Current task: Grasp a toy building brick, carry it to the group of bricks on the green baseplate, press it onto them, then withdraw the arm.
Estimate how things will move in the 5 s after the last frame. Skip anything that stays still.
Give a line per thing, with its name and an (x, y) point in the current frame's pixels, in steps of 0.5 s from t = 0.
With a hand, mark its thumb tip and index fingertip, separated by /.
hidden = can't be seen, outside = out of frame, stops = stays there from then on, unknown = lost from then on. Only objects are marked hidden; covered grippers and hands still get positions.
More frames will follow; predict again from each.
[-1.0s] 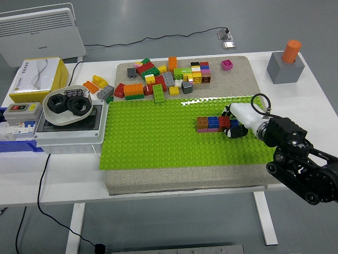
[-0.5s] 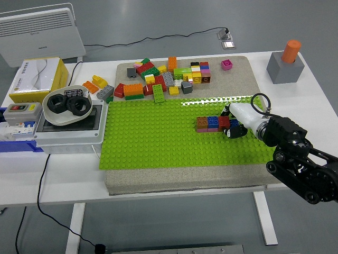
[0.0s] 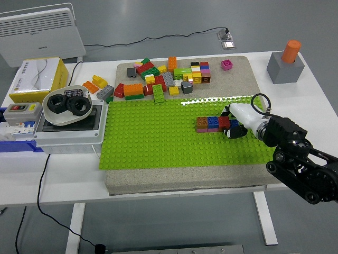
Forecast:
white and black robot hand: (223, 129)/(221, 116) (222, 129)/(220, 116) (223, 129)/(220, 116) (223, 129)/(220, 116) (222, 129)/(219, 116) (220, 129)/(218, 115) (220, 124)/(223, 104) (220, 115)/(232, 85) (209, 119)/(224, 100) (208, 127)/(225, 114) (209, 131)/(225, 115)

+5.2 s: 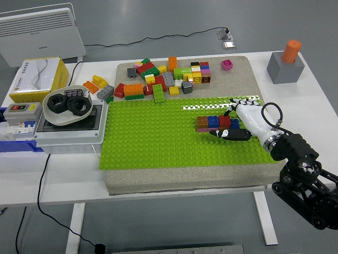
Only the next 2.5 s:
white and black robot hand: (209, 132)/(224, 115) (209, 137)/(223, 119) (209, 139)/(222, 120) (210, 114)/(223, 97) (233, 107)/(245, 93) (243, 116)/(255, 101)

